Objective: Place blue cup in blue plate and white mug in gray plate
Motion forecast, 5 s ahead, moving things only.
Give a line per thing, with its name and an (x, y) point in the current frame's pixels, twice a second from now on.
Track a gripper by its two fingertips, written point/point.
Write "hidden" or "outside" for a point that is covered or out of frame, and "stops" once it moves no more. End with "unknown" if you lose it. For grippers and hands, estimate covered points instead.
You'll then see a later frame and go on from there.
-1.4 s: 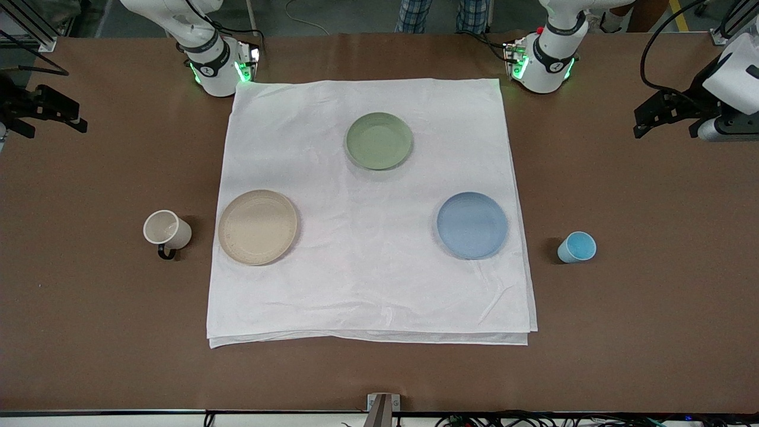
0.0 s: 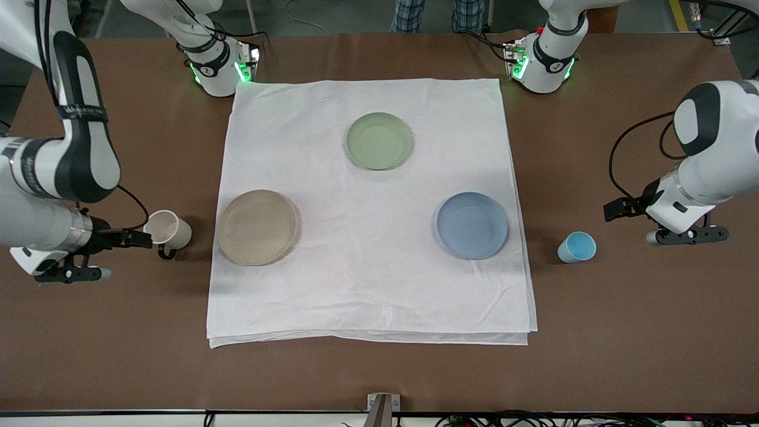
white mug with black handle: (167, 231) (167, 231) (169, 229) (198, 220) (250, 210) stops
blue cup: (576, 248) (576, 248) (576, 248) (567, 246) (511, 228) (480, 222) stops
robot's left gripper: (607, 218)/(646, 216) (589, 246)/(620, 243) (587, 247)/(599, 246) (585, 248)/(586, 248) (517, 224)/(517, 223) (488, 219)/(493, 218) (504, 234)/(532, 223) (585, 220)/(630, 211) (632, 185)/(683, 180) (629, 141)/(679, 138) (625, 139)/(675, 137)
robot's right gripper: (113, 246)/(150, 244) (141, 252)/(171, 253) (159, 246)/(171, 247) (191, 238)/(197, 239) (245, 226)/(251, 227) (235, 229)/(257, 232) (182, 227)/(217, 230) (89, 201)/(131, 202) (77, 199)/(122, 197) (81, 188)/(126, 186) (76, 148)/(123, 147)

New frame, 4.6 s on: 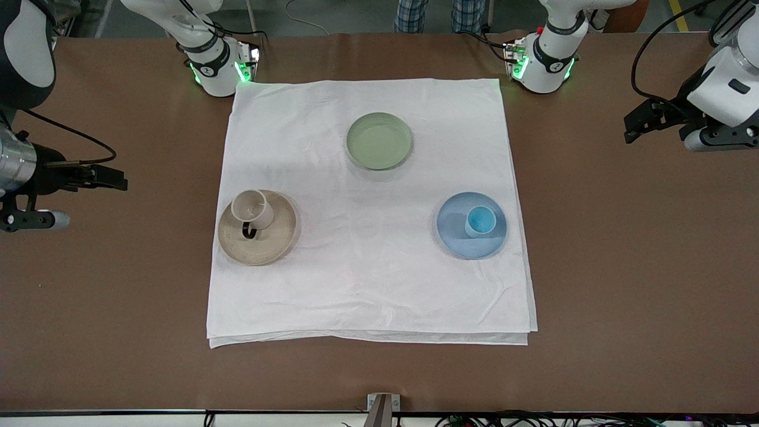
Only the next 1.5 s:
robot's right gripper: (79, 186)/(125, 185) (76, 144)/(122, 143) (62, 127)/(108, 125) (56, 132)/(103, 128)

